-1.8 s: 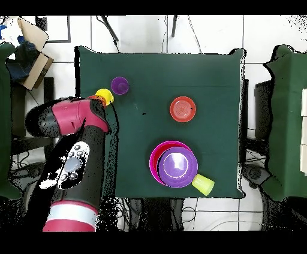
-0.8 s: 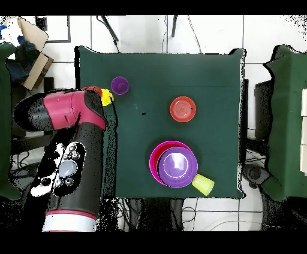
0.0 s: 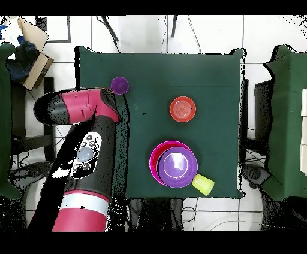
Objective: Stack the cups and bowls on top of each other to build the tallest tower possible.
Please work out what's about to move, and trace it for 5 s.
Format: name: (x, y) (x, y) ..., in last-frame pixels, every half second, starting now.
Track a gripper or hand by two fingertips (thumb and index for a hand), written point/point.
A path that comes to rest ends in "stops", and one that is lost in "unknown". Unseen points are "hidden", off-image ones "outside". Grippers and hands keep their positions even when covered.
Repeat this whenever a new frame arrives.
red cup: hidden hidden (107, 98) (103, 98) (102, 98) (102, 97) (103, 98) (103, 98) (103, 95) (104, 89) (108, 88)
yellow cup: hidden hidden hidden (105, 97) (105, 97) (105, 97) (105, 97) (105, 97) (106, 96) (109, 91) (109, 88)
purple cup: (120, 85) (120, 85) (120, 85) (120, 85) (120, 85) (120, 85) (120, 85) (120, 85) (120, 85) (122, 84) (125, 81)
gripper: (102, 92)/(102, 92) (104, 93)/(104, 93) (103, 94)/(103, 94) (98, 94)/(98, 94) (98, 94)/(98, 94) (98, 92)/(98, 92) (95, 90)/(104, 91) (95, 90)/(103, 91) (97, 88)/(106, 89) (99, 85)/(104, 85) (104, 83)/(104, 83)

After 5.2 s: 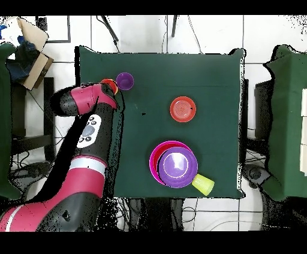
red cup: (108, 88) (108, 92) (106, 91) (105, 91) (107, 88) (111, 84) (114, 81) hidden hidden hidden hidden
gripper: (105, 84)/(105, 84) (105, 88)/(105, 88) (102, 86)/(102, 86) (101, 87)/(101, 87) (102, 84)/(102, 84) (108, 78)/(108, 78) (112, 72)/(112, 72) (110, 71)/(110, 71) (110, 77)/(110, 77) (112, 81)/(112, 81) (114, 80)/(114, 80)

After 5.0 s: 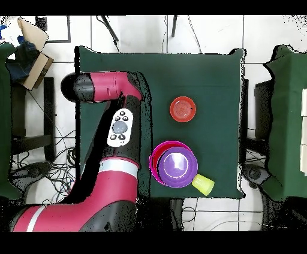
red cup: hidden hidden hidden hidden hidden hidden (124, 75) (133, 78) (151, 85) hidden hidden
yellow cup: hidden hidden hidden hidden hidden hidden (125, 76) (134, 79) hidden hidden hidden
human hand: outside outside outside outside outside (272, 18)/(265, 21) (293, 62)/(287, 64) outside outside outside outside
gripper: (114, 80)/(114, 80) (116, 80)/(116, 80) (118, 78)/(119, 78) (113, 75)/(122, 78) (113, 75)/(122, 78) (116, 75)/(124, 77) (116, 72)/(123, 74) (128, 73)/(128, 73) (142, 80)/(143, 80) (165, 82)/(165, 82) (184, 76)/(184, 76)

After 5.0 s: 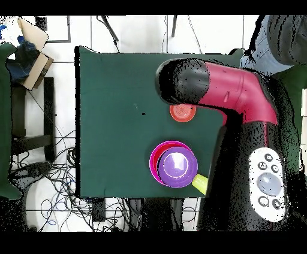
red cup: hidden hidden hidden hidden hidden (188, 104) (180, 120) (204, 131) (220, 133) (209, 139) (206, 147)
yellow cup: hidden hidden hidden hidden hidden (188, 105) (180, 120) (204, 131) (219, 133) (208, 139) (206, 147)
purple cup: hidden hidden hidden hidden hidden hidden (176, 120) (200, 130) (215, 133) (205, 139) (202, 146)
gripper: (185, 75)/(185, 75) (189, 71)/(190, 71) (211, 72)/(211, 72) (215, 75)/(215, 75) (198, 88)/(199, 88) (176, 104)/(176, 104) (167, 119)/(167, 119) (194, 127)/(194, 127) (207, 130)/(208, 130) (198, 136)/(198, 136) (196, 143)/(196, 143)

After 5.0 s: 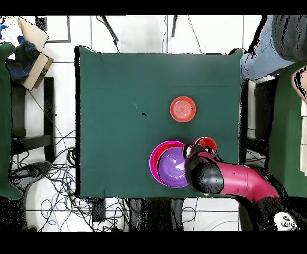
red cup: (206, 147) (216, 148) (214, 152) (211, 160) (204, 161) (193, 162) (184, 164) (172, 160) (170, 157) stops
yellow cup: (206, 147) (215, 148) (214, 152) (211, 160) (204, 161) (193, 162) (184, 164) (172, 159) (171, 157) (170, 156) (172, 154)
purple cup: (202, 146) (211, 147) (209, 151) (206, 158) (200, 158) (190, 160) (182, 162) (172, 158) (171, 156) (171, 155) (174, 152)
purple bowl: (178, 167) (178, 167) (178, 167) (178, 167) (178, 167) (178, 167) (178, 167) (177, 158) (178, 157) (178, 156) (182, 156)
gripper: (196, 143)/(196, 143) (204, 143)/(205, 144) (202, 149)/(202, 149) (199, 156)/(199, 156) (192, 157)/(192, 157) (182, 159)/(182, 159) (172, 161)/(173, 161) (164, 157)/(164, 157) (164, 153)/(164, 153) (164, 153)/(164, 153) (160, 151)/(169, 152)

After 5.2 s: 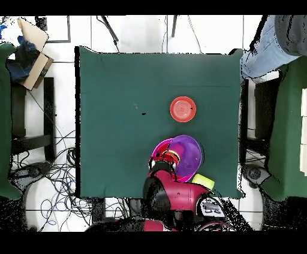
red cup: (170, 158) (171, 158) (172, 159) (164, 159) (156, 158) stops
yellow cup: (173, 154) (174, 155) (175, 157) (169, 157) (162, 156) stops
purple cup: (176, 151) (176, 152) (178, 154) (172, 155) (166, 155) stops
purple bowl: (184, 156) (183, 158) (184, 159) (180, 158) (177, 159) stops
gripper: (161, 151)/(170, 152) (163, 152)/(172, 153) (175, 148)/(185, 151) (183, 144)/(194, 148) (181, 140)/(193, 144) (194, 136)/(205, 140) (220, 117)/(230, 121) (213, 115)/(223, 118) (213, 123)/(223, 125) (227, 125)/(236, 128) (232, 130)/(241, 132)

